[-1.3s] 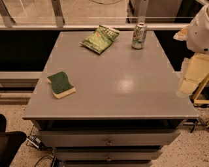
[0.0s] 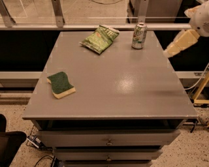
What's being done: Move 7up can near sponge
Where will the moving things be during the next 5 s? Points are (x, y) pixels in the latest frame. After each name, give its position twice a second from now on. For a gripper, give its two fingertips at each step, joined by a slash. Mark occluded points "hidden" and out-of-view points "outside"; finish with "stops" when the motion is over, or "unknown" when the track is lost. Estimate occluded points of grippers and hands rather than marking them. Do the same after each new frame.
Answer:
robot gripper: (165, 55)/(185, 12) (153, 48)/(178, 17) (146, 43)/(174, 17) (143, 40)/(171, 16) (137, 38)/(165, 18) (134, 38)/(159, 21) (131, 38)/(154, 24) (129, 38)/(149, 26) (131, 35)/(142, 28) (130, 33)/(140, 28) (130, 33)/(139, 28)

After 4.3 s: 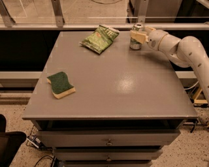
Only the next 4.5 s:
7up can: (137, 37) (136, 37) (137, 35) (140, 33) (135, 37) (125, 46) (114, 54) (104, 62) (100, 69) (99, 73)
robot gripper: (131, 33)/(140, 28) (130, 33)/(140, 28) (131, 32)/(141, 26) (132, 30)/(143, 24) (128, 34)/(139, 26) (117, 44)/(130, 35) (105, 52)/(119, 42) (95, 61)/(110, 50) (91, 67)/(105, 56) (89, 70)/(104, 60)

